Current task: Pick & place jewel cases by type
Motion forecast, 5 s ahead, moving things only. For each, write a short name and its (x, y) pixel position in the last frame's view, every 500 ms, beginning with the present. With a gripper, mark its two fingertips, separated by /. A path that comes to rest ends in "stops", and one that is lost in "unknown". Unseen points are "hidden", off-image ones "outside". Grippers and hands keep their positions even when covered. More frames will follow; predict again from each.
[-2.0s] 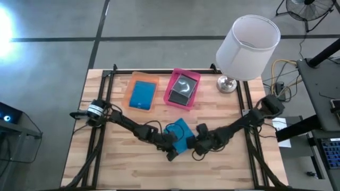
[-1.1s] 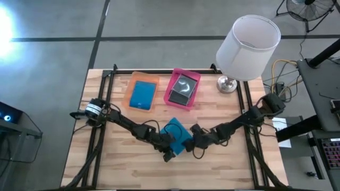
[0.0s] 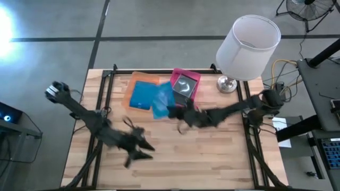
blue jewel case: (163, 100) (146, 85) (142, 91) (141, 93) (141, 93) (140, 93) (135, 95) (133, 95) (135, 95) (134, 96) (138, 97)
orange plastic bin: (141, 92) (141, 92) (140, 91) (139, 90) (139, 90) (138, 90) (135, 91) (133, 92) (135, 92) (135, 92) (139, 93)
robot's left gripper: (155, 152)/(154, 159) (124, 121)/(119, 126) (113, 117)/(107, 122) (120, 123)/(116, 127) (126, 115)/(125, 117) (126, 109)/(126, 111) (126, 110)/(126, 111) (123, 116)/(126, 119) (132, 115)/(135, 118) (135, 107)/(138, 110) (151, 104)/(153, 107)
robot's right gripper: (168, 107)/(169, 107) (148, 90)/(149, 91) (140, 94)/(146, 96) (149, 107)/(155, 104) (154, 91)/(160, 88) (148, 94)/(153, 93) (146, 93)/(150, 91) (151, 100)/(156, 97) (166, 107)/(171, 103) (173, 116)/(179, 113) (176, 120)/(181, 117)

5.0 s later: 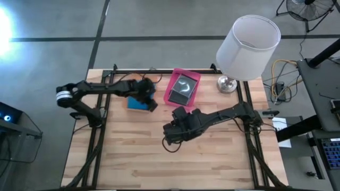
robot's left gripper: (152, 103)/(155, 106) (157, 90)/(160, 93) (161, 100)/(163, 102) (165, 94)/(168, 97) (168, 95)/(171, 98) (163, 104)/(166, 107) (153, 111)/(149, 115) (143, 112)/(139, 115) (139, 116)/(135, 118) (127, 121)/(121, 123) (126, 123)/(120, 126)
robot's right gripper: (176, 120)/(181, 117) (184, 128)/(189, 126) (198, 132)/(202, 131) (198, 132)/(202, 131) (198, 131)/(202, 130) (197, 129)/(201, 128) (178, 123)/(178, 123) (198, 107)/(198, 107) (203, 109)/(203, 109) (207, 106)/(207, 106) (211, 107)/(211, 107)

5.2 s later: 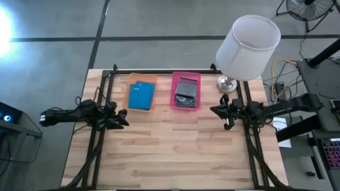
robot's left gripper: (127, 125)/(122, 127) (128, 125)/(123, 127) (134, 112)/(132, 117) stops
robot's right gripper: (210, 108)/(210, 108) (207, 112)/(207, 112) (207, 112)/(207, 112) (207, 112)/(207, 112) (207, 112)/(207, 112) (210, 113)/(210, 113) (218, 122)/(218, 122) (220, 121)/(220, 121) (220, 125)/(220, 125) stops

